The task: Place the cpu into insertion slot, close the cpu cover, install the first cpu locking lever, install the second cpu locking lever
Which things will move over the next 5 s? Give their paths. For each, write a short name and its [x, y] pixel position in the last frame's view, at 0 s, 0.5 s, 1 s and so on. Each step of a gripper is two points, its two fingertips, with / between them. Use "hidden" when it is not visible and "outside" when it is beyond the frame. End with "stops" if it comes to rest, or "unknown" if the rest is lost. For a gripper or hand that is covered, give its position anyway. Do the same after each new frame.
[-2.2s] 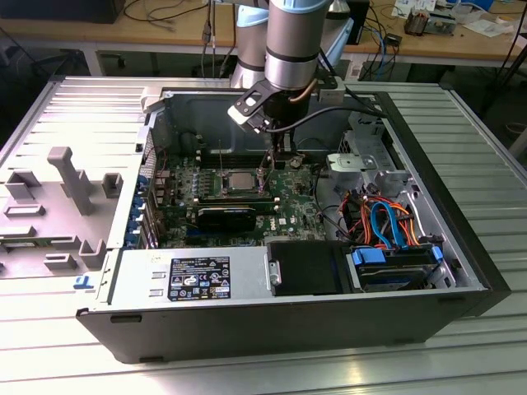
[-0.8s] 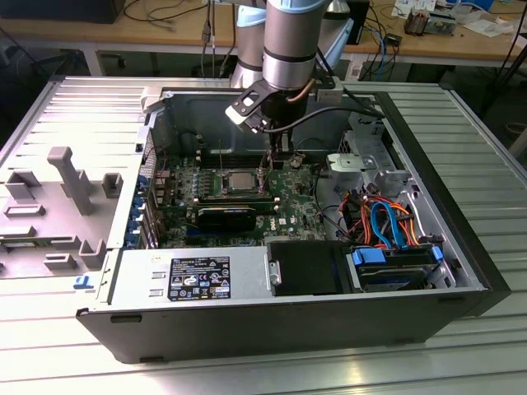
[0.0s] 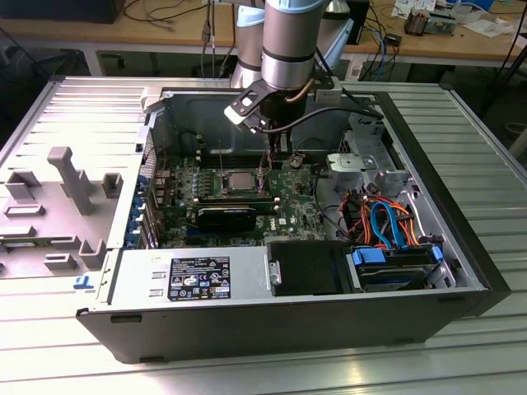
metal CPU socket cover: [264, 168] [263, 168] [263, 167] [262, 167] [262, 167] [261, 167] [261, 167] [261, 167] [260, 167] [256, 170] [251, 174]

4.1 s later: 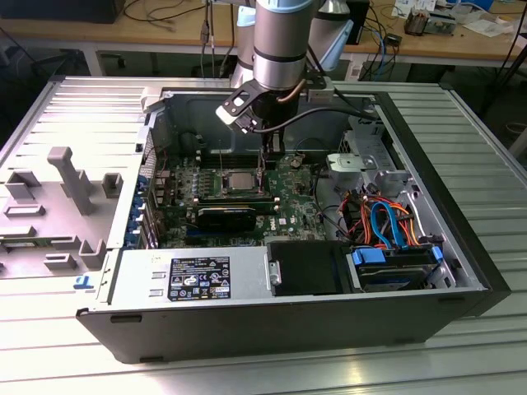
metal CPU socket cover: [260, 167] [255, 171] [250, 175] [245, 179] stops
gripper: [268, 168]/[268, 168] [268, 168]/[268, 168] [267, 168]/[267, 168] [267, 168]/[267, 168] [267, 168]/[267, 168] [263, 168]/[263, 168] [257, 168]/[257, 168] [251, 169]/[251, 168] [243, 169]/[243, 169] stops

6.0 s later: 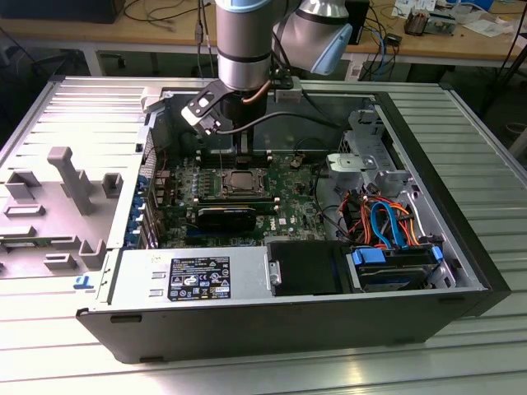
gripper: [242, 168]/[242, 168] [242, 167]/[242, 167] [242, 167]/[242, 167] [242, 166]/[242, 166] [242, 166]/[242, 165] [242, 165]/[242, 165] [242, 165]/[242, 165] [242, 163]/[242, 163] [242, 161]/[242, 160] [242, 158]/[242, 158] [242, 155]/[242, 155]

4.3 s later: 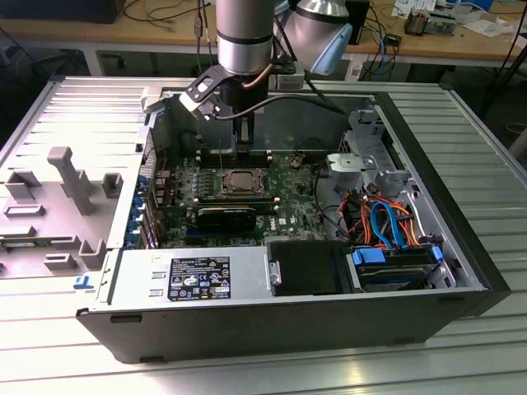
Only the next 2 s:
gripper: [242, 159]/[242, 159] [242, 156]/[242, 156] [242, 153]/[242, 153] [242, 151]/[242, 151] [243, 147]/[243, 147]

